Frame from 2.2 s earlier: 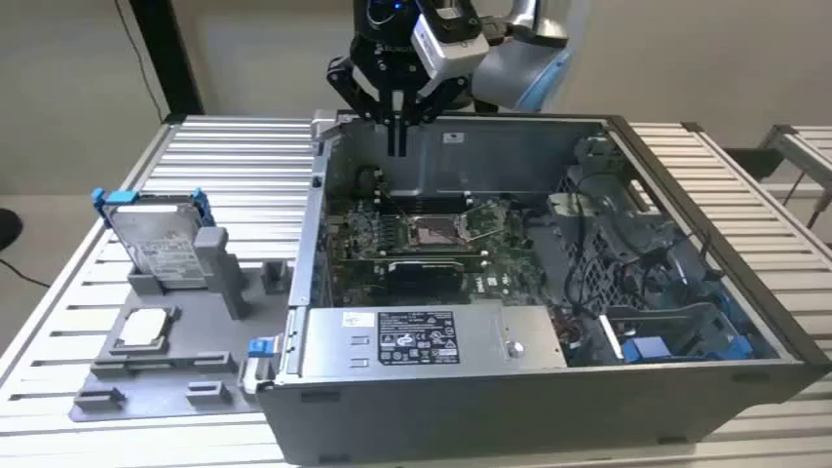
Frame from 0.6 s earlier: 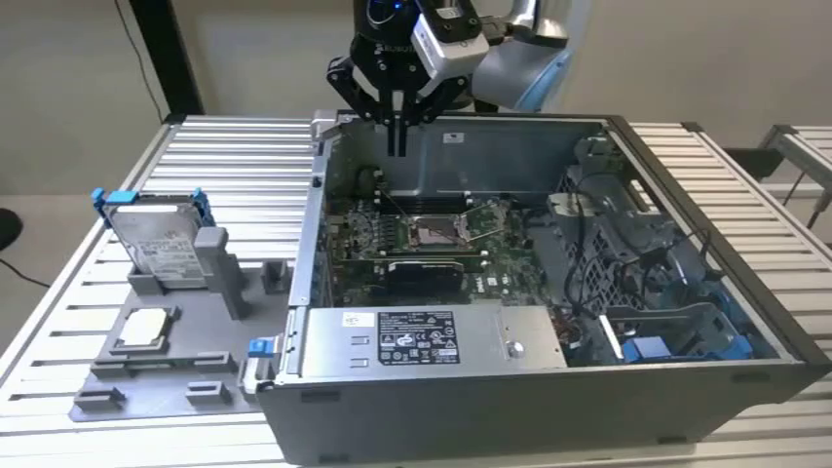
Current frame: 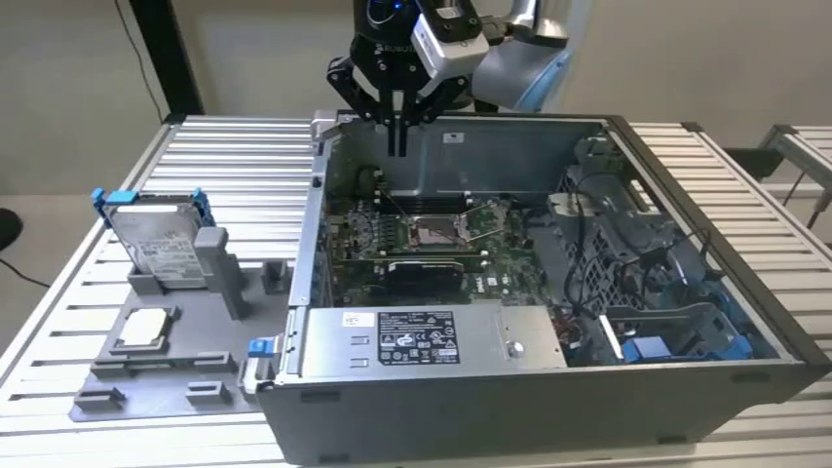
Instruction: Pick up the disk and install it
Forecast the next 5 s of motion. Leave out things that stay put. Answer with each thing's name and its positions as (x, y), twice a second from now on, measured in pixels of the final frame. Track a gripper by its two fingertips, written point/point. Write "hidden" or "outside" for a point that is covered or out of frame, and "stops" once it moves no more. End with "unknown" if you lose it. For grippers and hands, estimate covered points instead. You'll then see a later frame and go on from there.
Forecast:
gripper: (399, 151)/(399, 151) (399, 151)/(399, 151) (399, 151)/(399, 151) (440, 142)/(358, 140) (440, 142)/(358, 140) (399, 151)/(399, 151) (399, 151)/(399, 151) (399, 151)/(399, 151) (390, 151)/(390, 151) (375, 151)/(375, 151) (359, 151)/(359, 151)

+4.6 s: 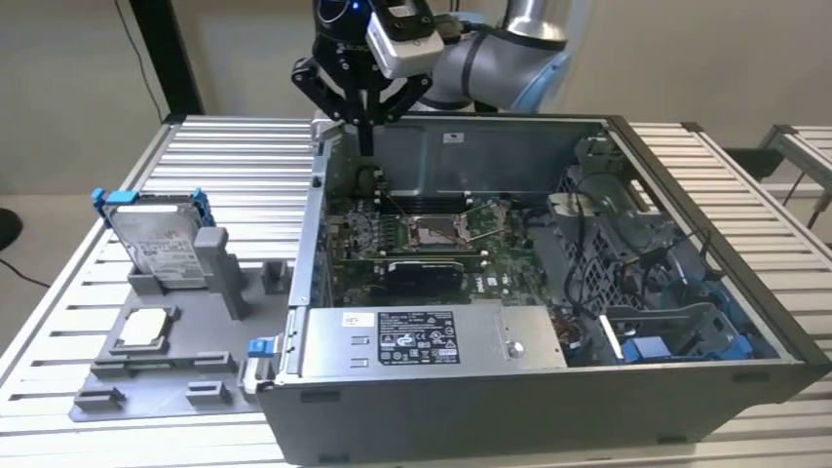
gripper: (371, 151)/(371, 151) (356, 151)/(356, 151) (339, 151)/(339, 151) (324, 151)/(324, 151) (305, 151)/(305, 151) (286, 151)/(286, 151) (268, 151)/(268, 151) (250, 151)/(250, 151) (229, 151)/(229, 151) (207, 151)/(207, 151) (185, 151)/(185, 151)

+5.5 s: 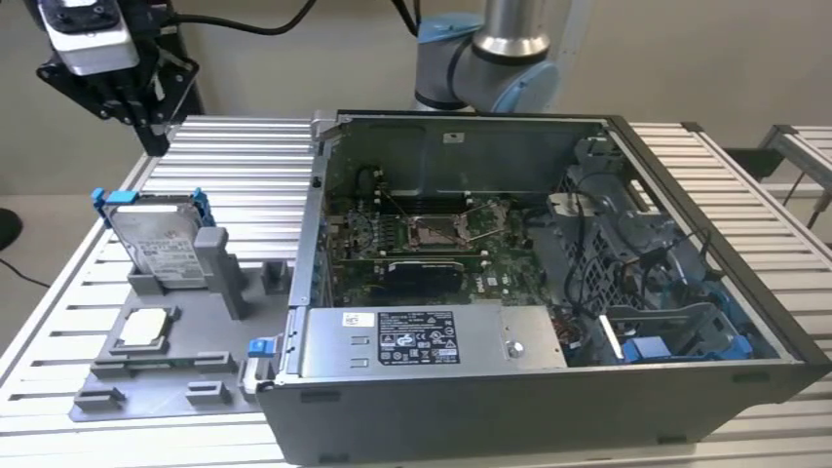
gripper: (162, 151)/(162, 151) (139, 151)/(139, 151) (119, 151)/(119, 151) (102, 151)/(102, 151) (95, 151)/(95, 151) stops

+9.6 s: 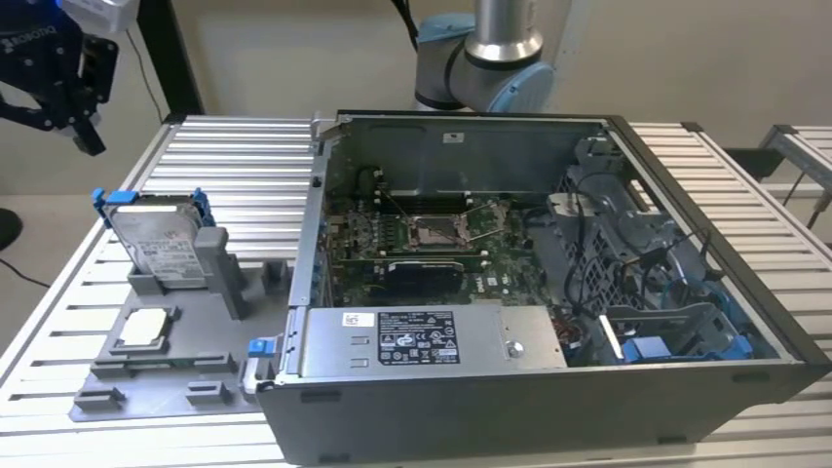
gripper: (93, 150)/(93, 150) (93, 150)/(93, 150) (92, 150)/(92, 150) (92, 150)/(92, 150) (91, 150)/(91, 150) (90, 150)/(90, 150) (89, 150)/(89, 150) (88, 150)/(88, 150) (87, 150)/(87, 150) (88, 146)/(85, 152) (92, 114)/(68, 167)

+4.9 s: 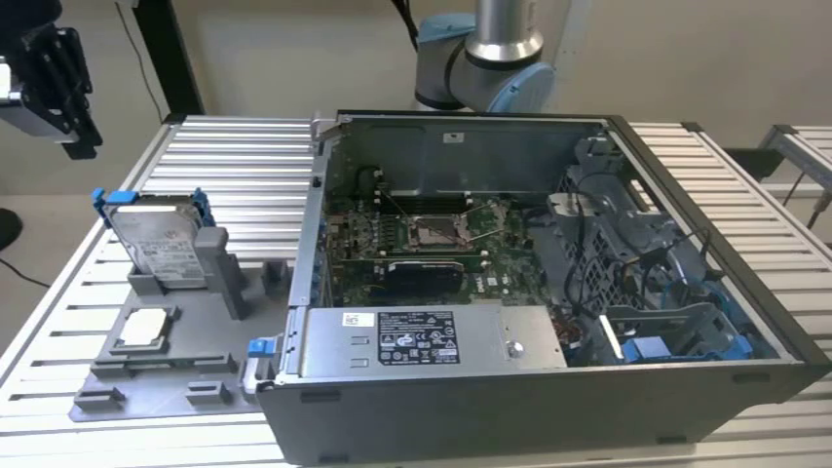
gripper: (92, 114)/(68, 167) (92, 114)/(68, 167) (93, 115)/(68, 167) (100, 121)/(70, 174) (107, 129)/(76, 182) (114, 136)/(82, 190) (118, 144)/(87, 197) (121, 151)/(91, 204) (124, 158)/(96, 211) (126, 164)/(101, 218) (129, 171)/(106, 224)

